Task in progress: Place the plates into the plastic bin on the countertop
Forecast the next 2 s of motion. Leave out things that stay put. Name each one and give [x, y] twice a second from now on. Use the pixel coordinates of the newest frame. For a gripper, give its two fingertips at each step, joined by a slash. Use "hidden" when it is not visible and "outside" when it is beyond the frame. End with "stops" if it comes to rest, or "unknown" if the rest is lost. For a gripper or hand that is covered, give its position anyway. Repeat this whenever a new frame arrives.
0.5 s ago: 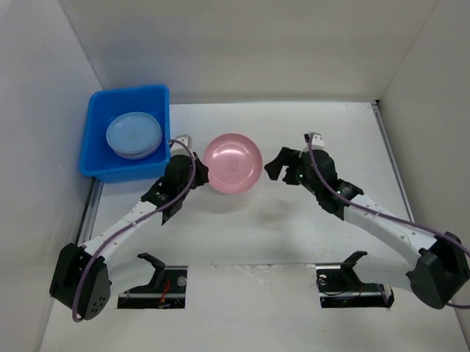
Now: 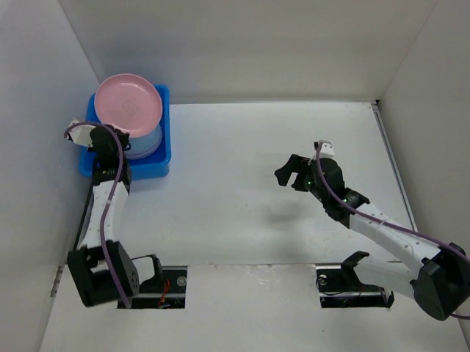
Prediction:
pink plate: [128, 106] [129, 119] [132, 123] stops
robot's left gripper: [116, 132]/[117, 130] [119, 141]/[120, 139] [120, 144]/[131, 121] [205, 179]/[231, 176] [188, 190]/[216, 187]
robot's right gripper: [276, 171]/[297, 175] [272, 177]/[292, 180] [271, 177]/[292, 180] [294, 171]/[316, 177] [312, 178]/[334, 186]

